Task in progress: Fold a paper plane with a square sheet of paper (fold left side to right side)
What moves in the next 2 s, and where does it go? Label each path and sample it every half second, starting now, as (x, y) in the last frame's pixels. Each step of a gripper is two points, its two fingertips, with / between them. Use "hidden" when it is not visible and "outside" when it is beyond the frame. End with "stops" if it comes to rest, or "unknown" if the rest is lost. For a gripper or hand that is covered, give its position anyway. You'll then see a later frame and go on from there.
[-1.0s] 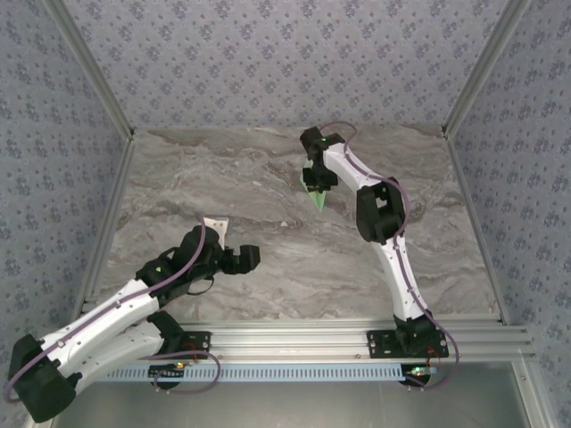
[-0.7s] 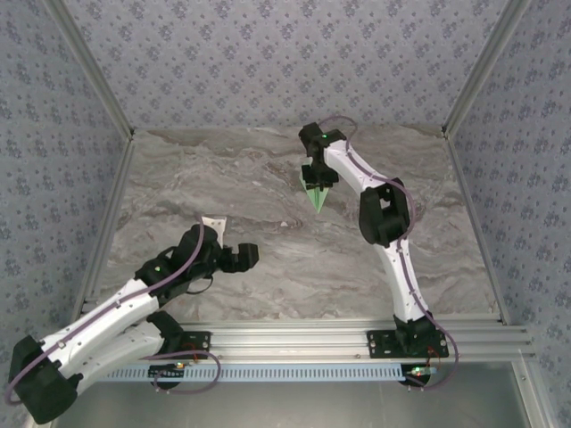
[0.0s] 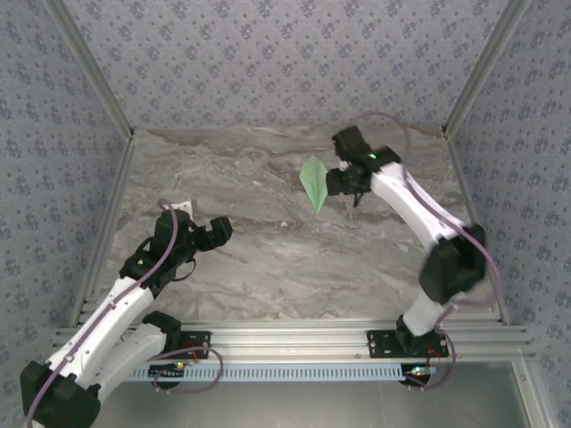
robot's left gripper: (198, 232)/(226, 223) (152, 234)/(186, 225) (145, 237)/(178, 230) (160, 211)/(191, 208) (163, 205)/(193, 202)
robot's right gripper: (334, 187)/(353, 185) (387, 217)/(421, 222) (383, 211)/(413, 215) (380, 205)/(410, 207) (379, 204)/(410, 206)

